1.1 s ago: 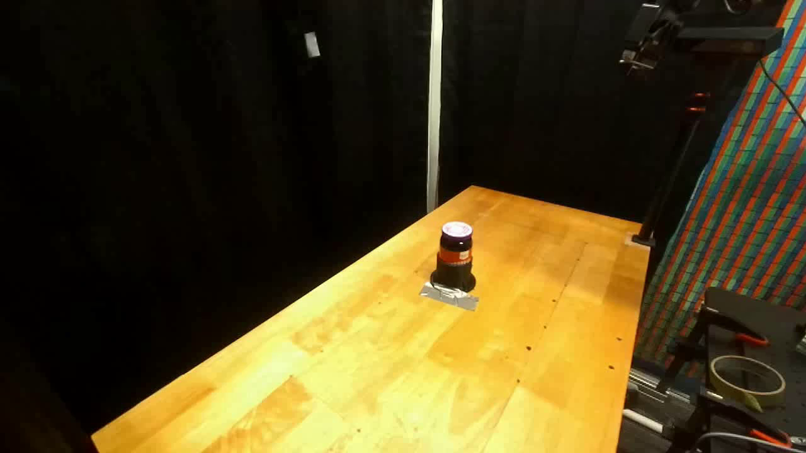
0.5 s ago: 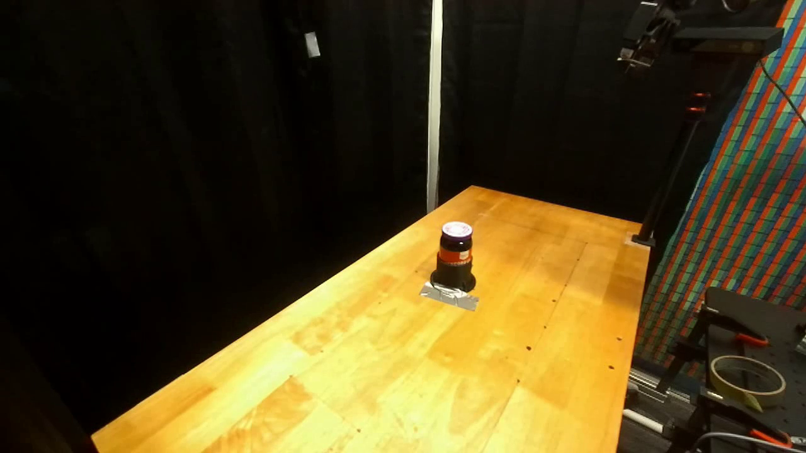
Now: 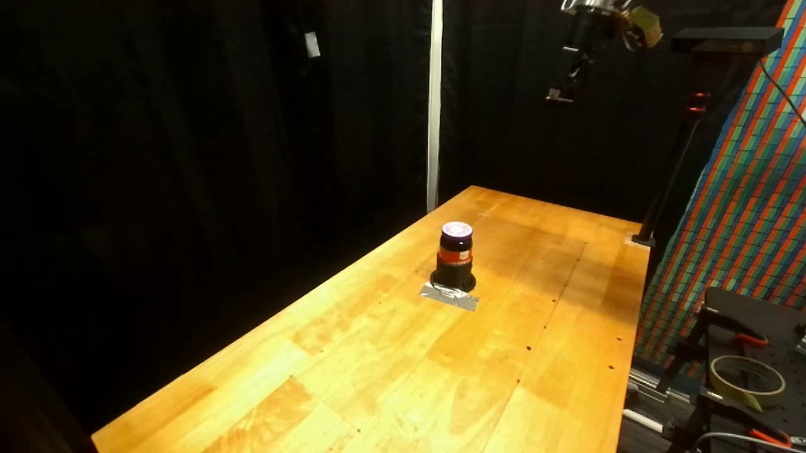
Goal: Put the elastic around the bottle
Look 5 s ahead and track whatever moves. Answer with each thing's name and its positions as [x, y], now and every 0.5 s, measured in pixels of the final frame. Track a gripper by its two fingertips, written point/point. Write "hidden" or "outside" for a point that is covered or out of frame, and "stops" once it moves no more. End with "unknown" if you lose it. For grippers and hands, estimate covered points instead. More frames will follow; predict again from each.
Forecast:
thin elastic band: [559, 98] [487, 152] [458, 191] [441, 210] [438, 223] [441, 231] [441, 230] [441, 229] [448, 235] [459, 234] [467, 236]
gripper: [564, 110]/[551, 110] [490, 161]/[478, 166] [466, 195]/[449, 205] [452, 210]/[433, 222] [448, 220]/[430, 236] [451, 227]/[436, 246] [450, 224]/[435, 244] [449, 222]/[434, 241] [458, 230]/[446, 250] [469, 225]/[458, 244] [490, 227]/[481, 247]

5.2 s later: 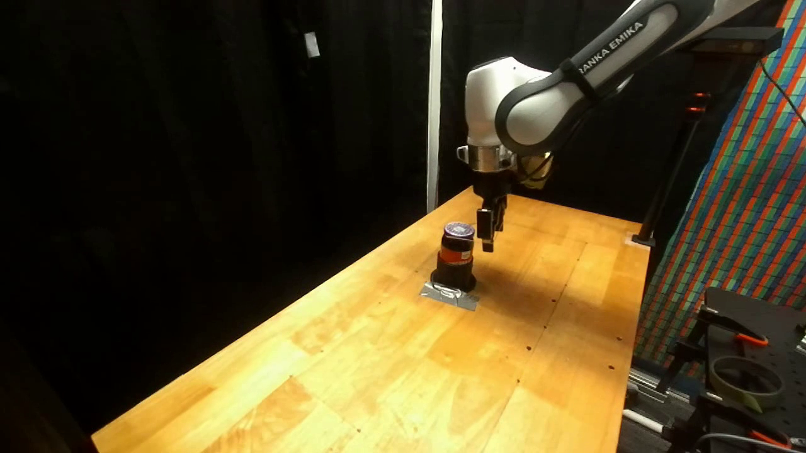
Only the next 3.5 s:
gripper: [498, 230]/[489, 250] [495, 246]/[493, 256] [496, 243]/[495, 248] [495, 244]/[495, 250] [477, 234]/[477, 241] [471, 216]/[471, 222] [488, 204]/[487, 209] [519, 190]/[519, 195]

